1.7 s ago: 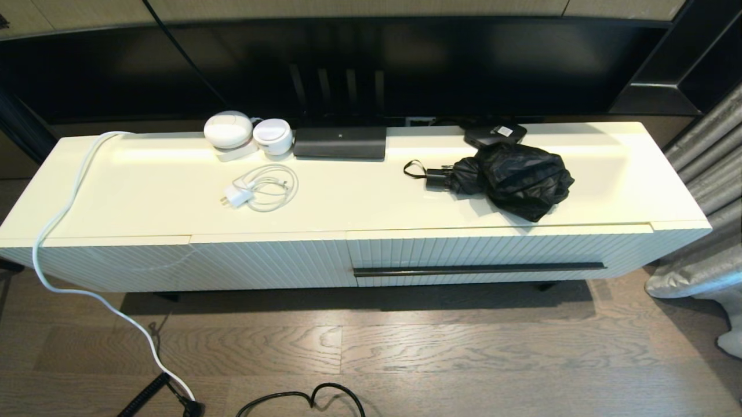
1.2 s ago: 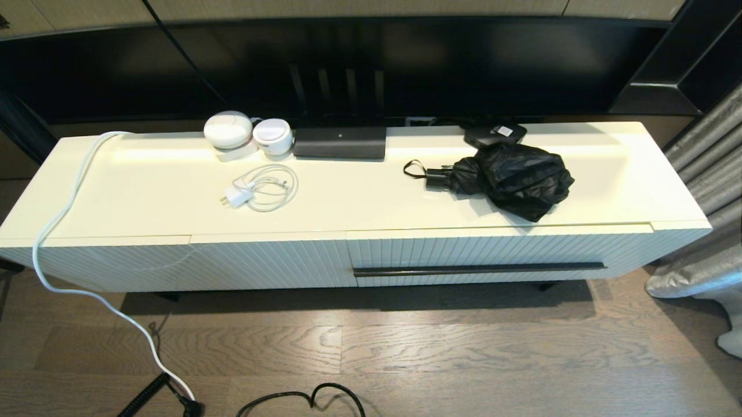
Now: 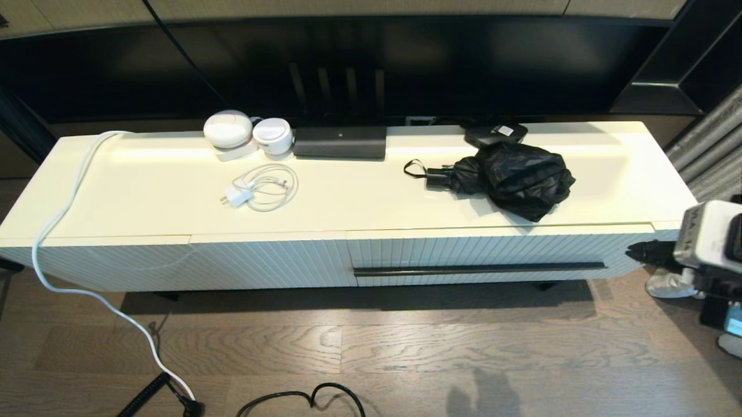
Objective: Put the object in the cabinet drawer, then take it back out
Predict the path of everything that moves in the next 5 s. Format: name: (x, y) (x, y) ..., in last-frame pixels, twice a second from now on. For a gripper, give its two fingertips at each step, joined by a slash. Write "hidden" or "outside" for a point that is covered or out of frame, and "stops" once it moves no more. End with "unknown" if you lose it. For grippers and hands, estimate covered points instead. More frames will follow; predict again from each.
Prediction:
robot's right gripper: (630, 252)/(631, 250) (552, 285)/(552, 284) (519, 316)/(518, 315) (503, 320)/(503, 319) (497, 331)/(496, 301) (491, 338)/(491, 294) (485, 330)/(486, 284) (481, 320)/(483, 275) (478, 313)/(481, 269) stops

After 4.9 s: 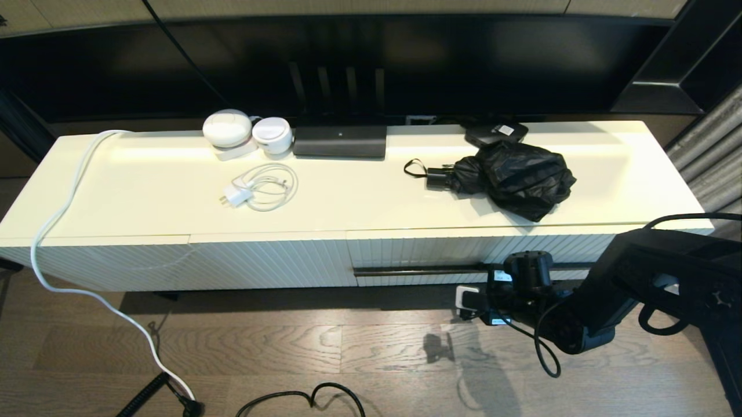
cream ribbed cabinet drawer: (492, 241) (493, 246) (494, 252) (495, 256) stops
robot's right gripper: (475, 311)/(478, 268) (478, 317)/(481, 272) (485, 331)/(486, 285) (489, 343)/(491, 295) (503, 335)/(506, 283) (550, 308)/(552, 291) (573, 272)/(573, 270) (526, 250)/(526, 249) (512, 249)/(512, 248) (507, 245)/(507, 244) (506, 249)/(506, 248)

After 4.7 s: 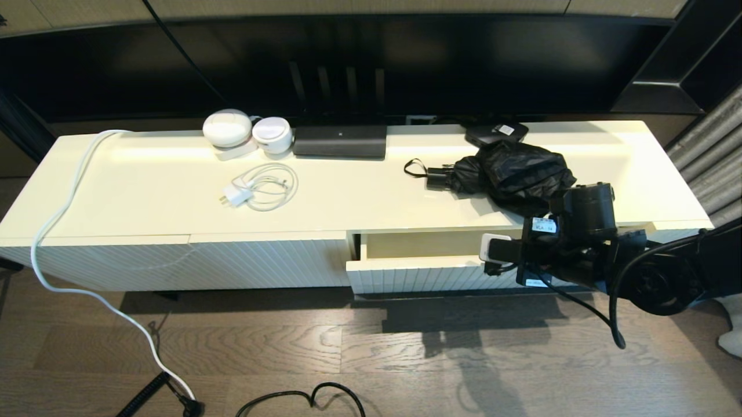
cream ribbed cabinet drawer: (495, 257) (495, 258) (497, 264) (499, 269) (501, 273) (502, 279) (504, 284) stops
robot's right gripper: (507, 248)/(507, 247) (507, 251)/(507, 250) (509, 262)/(509, 261) (509, 276)/(509, 275) (515, 290)/(515, 289) (519, 305)/(519, 304) (525, 320)/(525, 319) (533, 328)/(533, 326) (551, 298)/(551, 297) (569, 230)/(570, 223) (521, 208)/(528, 164)

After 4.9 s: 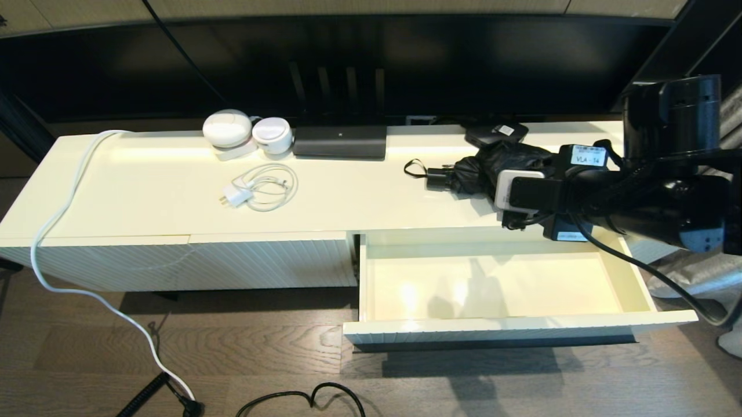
black folded umbrella: (508, 180) (508, 180) (508, 180) (508, 180) (506, 175) (504, 174) (510, 169) (532, 177) (560, 236) (546, 268) (530, 279)
robot's right gripper: (525, 210)/(532, 169) (516, 203)/(519, 153) (510, 197)/(512, 145) (503, 196)/(503, 145) (501, 186)/(502, 149) (501, 173)/(501, 167) (511, 165)/(511, 161) (545, 171)/(546, 166) (591, 241)/(591, 236) (574, 276)/(574, 271) (544, 282)/(544, 278)

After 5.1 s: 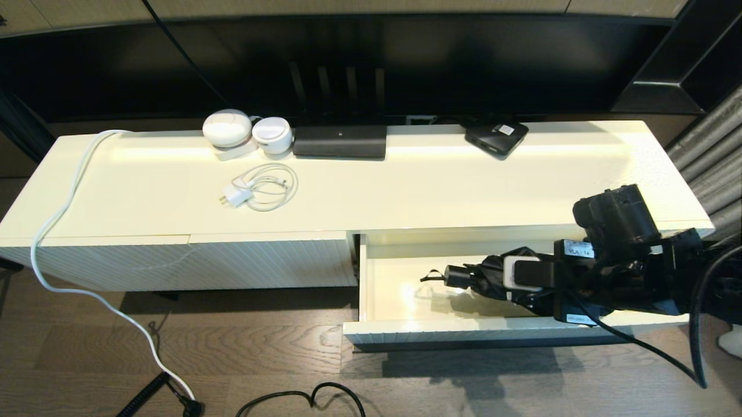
black folded umbrella: (525, 281) (512, 282) (508, 284) stops
robot's right gripper: (539, 283)/(539, 279) (524, 286)/(525, 265) (532, 284)/(535, 238) (577, 294)/(581, 240) (593, 354)/(593, 352) (557, 379)/(557, 377) (534, 377)/(534, 376) (536, 371)/(536, 369) (525, 361)/(525, 359) (512, 350)/(513, 348) (509, 343)/(509, 342)

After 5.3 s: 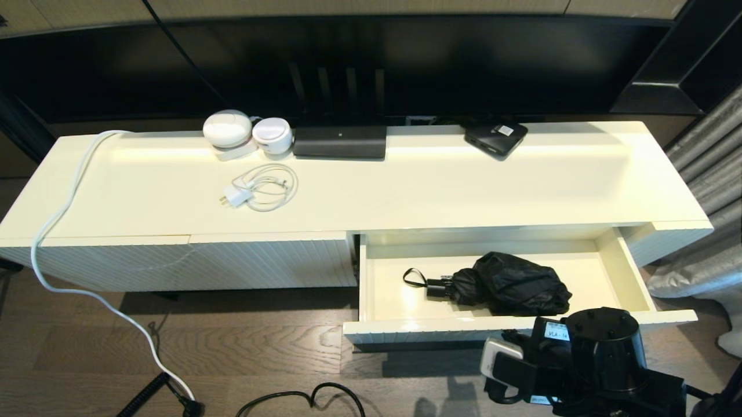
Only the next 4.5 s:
black folded umbrella: (506, 286) (504, 281) (502, 271) (499, 262) (496, 250) (493, 240) hidden hidden hidden hidden
cream ribbed cabinet drawer: (506, 288) (504, 284) (502, 278) (500, 272) (497, 264) (495, 257) (493, 250) (492, 243) stops
robot's right gripper: (507, 336)/(507, 335) (505, 330)/(506, 328) (500, 317)/(500, 316) (499, 308)/(500, 307) (495, 289)/(495, 288) (493, 275)/(494, 274) (490, 259)/(490, 258) (489, 249)/(489, 248) (488, 243)/(489, 242) (510, 248)/(511, 247)

